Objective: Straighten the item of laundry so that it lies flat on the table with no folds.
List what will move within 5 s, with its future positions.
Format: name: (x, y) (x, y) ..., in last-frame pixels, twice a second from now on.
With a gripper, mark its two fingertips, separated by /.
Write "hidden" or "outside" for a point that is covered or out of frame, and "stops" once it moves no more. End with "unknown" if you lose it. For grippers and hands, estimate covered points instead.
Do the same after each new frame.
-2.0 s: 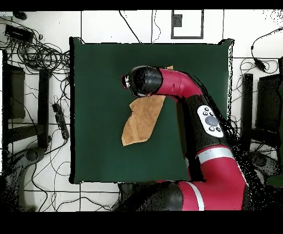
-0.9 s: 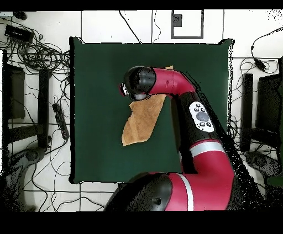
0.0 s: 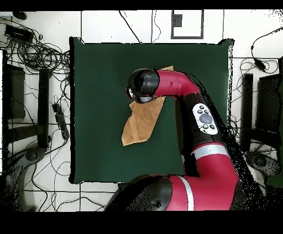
gripper: (138, 93)/(138, 93) (139, 93)/(139, 93) (140, 96)/(140, 96) (139, 101)/(139, 101) (138, 101)/(138, 101) (138, 103)/(138, 103) (134, 102)/(134, 102) (132, 99)/(132, 99) (130, 100)/(130, 100) (127, 104)/(127, 104) (127, 106)/(127, 106)

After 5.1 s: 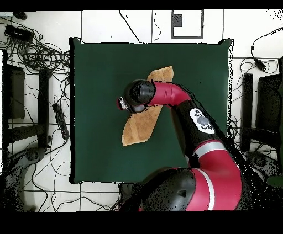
gripper: (126, 105)/(126, 105) (129, 106)/(129, 106) (129, 105)/(129, 105) (130, 101)/(130, 101) (130, 100)/(130, 100) (131, 100)/(131, 100) (132, 97)/(132, 97) (134, 95)/(134, 95) (135, 99)/(135, 99) (134, 101)/(134, 101) (133, 102)/(133, 102)

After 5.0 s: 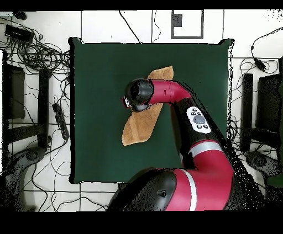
tan towel: (147, 106) (147, 106) (147, 106) (147, 106) (147, 106) (148, 106) (148, 105) (148, 105) (147, 103) (141, 95) (135, 86)
gripper: (133, 103)/(133, 103) (133, 107)/(133, 107) (133, 106)/(133, 106) (133, 106)/(133, 106) (133, 106)/(133, 106) (133, 105)/(133, 105) (133, 104)/(133, 104) (133, 103)/(133, 103) (133, 103)/(133, 103) (128, 91)/(128, 91) (120, 68)/(120, 68)

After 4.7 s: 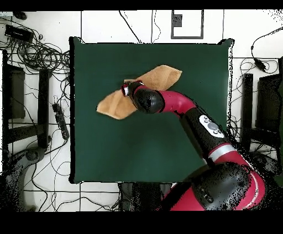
tan towel: (139, 92) (132, 82) stops
gripper: (126, 83)/(126, 83) (116, 66)/(116, 66) (110, 64)/(110, 64) (110, 64)/(110, 64) (119, 58)/(119, 58) (126, 56)/(126, 56) (131, 46)/(140, 43) (135, 42)/(144, 40) (141, 50)/(150, 49) (139, 56)/(147, 55) (134, 53)/(143, 53)

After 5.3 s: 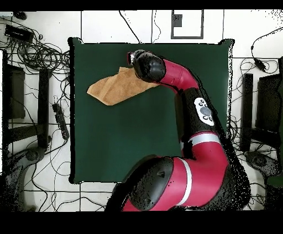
gripper: (132, 53)/(141, 53) (125, 62)/(133, 62) (117, 74)/(125, 73) (117, 72)/(125, 71) (118, 68)/(126, 67) (118, 68)/(126, 67) (117, 67)/(125, 66) (118, 67)/(126, 65) (118, 67)/(126, 66) (119, 71)/(127, 70) (123, 71)/(127, 70)

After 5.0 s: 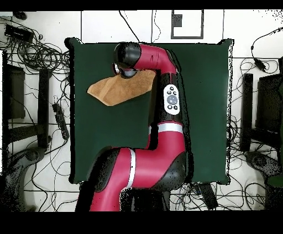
gripper: (123, 71)/(127, 70) (126, 70)/(126, 70) (126, 70)/(126, 70) (141, 54)/(141, 54) (155, 24)/(155, 24) (152, 30)/(152, 30) (142, 51)/(143, 51) (139, 51)/(148, 50) (143, 44)/(152, 44) (140, 47)/(149, 47) (135, 50)/(144, 50)

